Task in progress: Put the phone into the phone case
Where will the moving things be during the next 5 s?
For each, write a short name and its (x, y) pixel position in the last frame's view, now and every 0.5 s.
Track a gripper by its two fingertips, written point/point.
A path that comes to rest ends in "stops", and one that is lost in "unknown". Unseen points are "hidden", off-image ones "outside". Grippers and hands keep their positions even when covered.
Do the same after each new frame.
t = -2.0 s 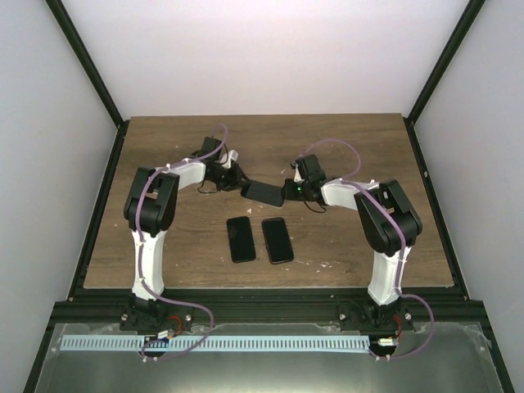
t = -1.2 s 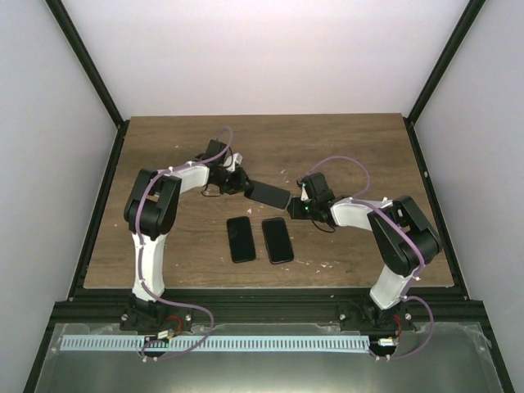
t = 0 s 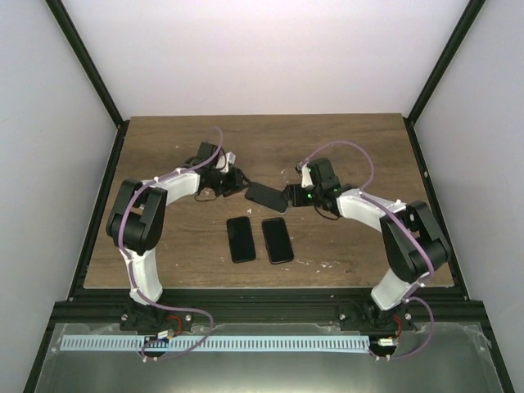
phone with clear rim: (267, 197) (265, 199) (262, 201) (260, 201) (258, 201) (254, 202) stops
robot's left gripper: (242, 187)/(250, 183) (243, 198)/(251, 193) (246, 191)/(252, 187) (241, 195)/(247, 190) (242, 199)/(248, 195) (242, 200)/(246, 197) stops
robot's right gripper: (282, 196)/(298, 194) (270, 194)/(287, 193) (269, 210)/(278, 211) (265, 200)/(277, 202) (257, 199)/(268, 203) (253, 192)/(262, 198) (261, 194)/(269, 198) (263, 199)/(268, 200) (261, 201)/(263, 201) (259, 199)/(265, 201) (253, 199)/(266, 202)

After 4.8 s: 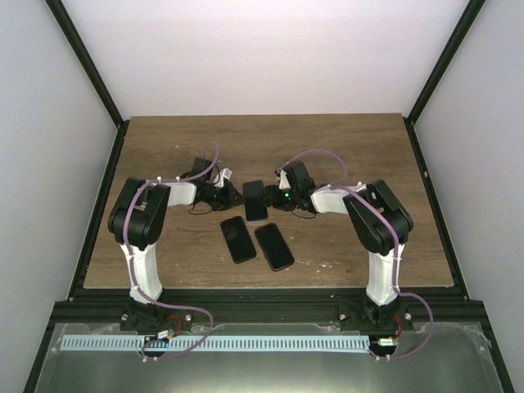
phone with clear rim: (255, 201) (253, 200) (249, 200) (248, 199) (247, 199) (248, 200) (248, 200) (248, 200) (247, 199) (244, 199) (241, 199)
robot's left gripper: (243, 201)/(244, 200) (241, 201)/(243, 200) (238, 201)/(240, 200) (237, 200)/(238, 200) (236, 200)/(236, 200) (236, 200)/(236, 200) (236, 201)/(239, 198) (236, 200)/(240, 197) (236, 200)/(239, 197) stops
robot's right gripper: (257, 200)/(268, 202) (253, 196)/(263, 200) (251, 194)/(259, 200) (250, 190)/(257, 198) (251, 191)/(257, 198) (248, 194)/(259, 200) (252, 197)/(259, 200) (255, 198)/(256, 199) (252, 199)/(261, 201) (246, 197)/(258, 200) (244, 196)/(253, 202)

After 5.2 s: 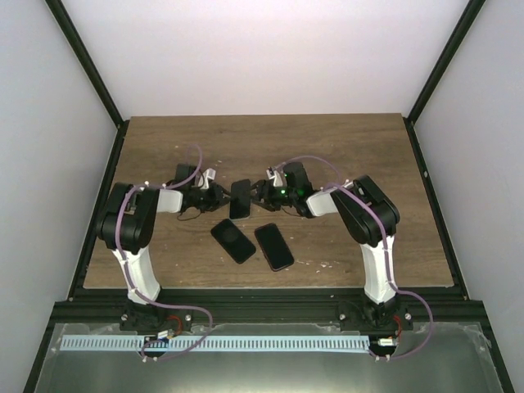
phone with clear rim: (240, 199) (241, 199) (242, 201) (246, 205) (246, 205) (246, 205) (252, 200) (252, 195) (257, 202) (262, 209) (262, 206)
robot's left gripper: (231, 200)/(234, 197) (231, 200)/(234, 197) (234, 204)/(237, 201) (236, 206)/(239, 203) (236, 206)/(239, 203) (236, 205)/(239, 203) (231, 193)/(238, 187) (243, 195)/(245, 191) (247, 191)/(247, 191) (255, 203)/(255, 203) (256, 203)/(256, 203)
robot's right gripper: (242, 194)/(251, 201) (241, 189)/(247, 195) (238, 200)/(243, 205) (243, 205)/(247, 209) (246, 205)/(250, 210) (251, 207)/(252, 208) (257, 202)/(258, 203) (259, 197)/(260, 198) (262, 194)/(263, 194) (265, 178)/(266, 179) (267, 180)/(269, 180)

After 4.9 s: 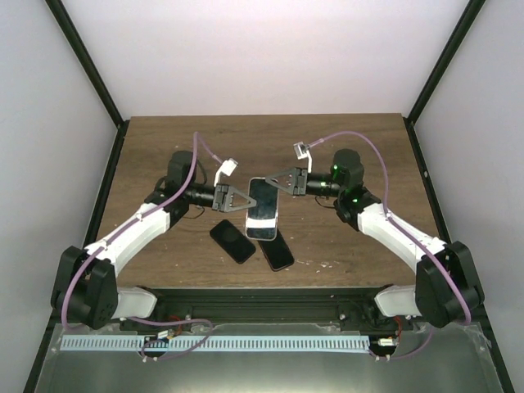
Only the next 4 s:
phone with clear rim: (262, 209) (263, 195) (264, 190) (262, 192) (250, 193) stops
robot's left gripper: (255, 203)/(255, 203) (256, 191)/(256, 191) (257, 186)/(257, 186) (258, 188)/(258, 188) (242, 189)/(242, 188) (246, 189)/(247, 188) (241, 195)/(247, 188) (223, 179)/(239, 169) (203, 165)/(223, 163)
robot's right gripper: (267, 179)/(268, 179) (271, 203)/(275, 204) (274, 213)/(275, 214) (274, 214)/(276, 216) (276, 205)/(289, 207) (279, 202)/(296, 204) (280, 199)/(298, 202) (294, 191)/(318, 197) (307, 165)/(333, 170)

